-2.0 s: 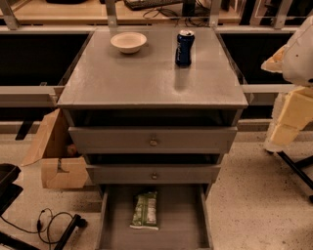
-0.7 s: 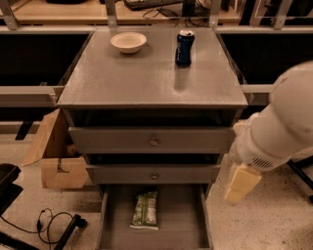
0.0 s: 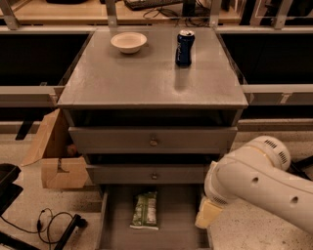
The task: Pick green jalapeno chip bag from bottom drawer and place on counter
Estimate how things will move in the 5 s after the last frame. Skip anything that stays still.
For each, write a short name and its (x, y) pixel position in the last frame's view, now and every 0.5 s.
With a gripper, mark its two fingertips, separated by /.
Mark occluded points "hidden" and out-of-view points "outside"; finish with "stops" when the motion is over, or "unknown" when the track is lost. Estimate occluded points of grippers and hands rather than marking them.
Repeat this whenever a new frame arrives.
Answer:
green jalapeno chip bag: (145, 210) (145, 210) (145, 210) (145, 210) (145, 210) (145, 210) (145, 210) (145, 210) (144, 211) (141, 212) (137, 216)
robot gripper with yellow fingers: (200, 226)/(212, 165) (186, 218)/(203, 166) (176, 218)/(194, 170) (163, 217)/(182, 177) (154, 220)/(172, 190) (151, 227)/(169, 201) (150, 225)/(168, 203) (141, 226)/(159, 205) (136, 224)/(150, 208) (133, 219)/(142, 210) (131, 218)/(135, 212)

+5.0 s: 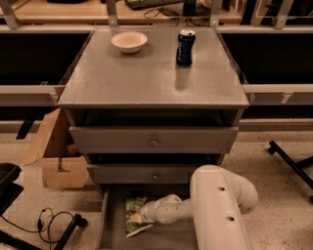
green jalapeno chip bag: (137, 216) (137, 216) (142, 216) (152, 218) (166, 221) (174, 214) (169, 186) (161, 159) (159, 157) (159, 129) (163, 91)
robot gripper with yellow fingers: (131, 218)/(135, 212) (131, 218)/(135, 211) (137, 217)/(141, 210) (147, 218)/(151, 211) (160, 223)/(164, 215) (167, 217)/(171, 209) (163, 190)/(168, 183) (155, 161)/(159, 155) (153, 159)/(157, 152) (152, 125)/(156, 118) (156, 79)/(159, 73)

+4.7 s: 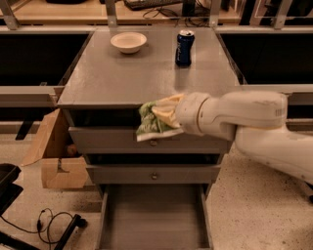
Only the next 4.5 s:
green jalapeno chip bag: (158, 120) (165, 76) (170, 41) (171, 35) (160, 41) (143, 54) (125, 66) (126, 66) (127, 75) (128, 83)
robot gripper with yellow fingers: (152, 109)/(156, 103) (158, 64)/(161, 58) (159, 25)/(162, 20) (160, 19)/(163, 13) (149, 27)/(152, 20) (134, 41)/(137, 34) (118, 55)/(121, 48) (119, 55)/(121, 49) (117, 67)/(127, 38) (115, 79)/(132, 26)

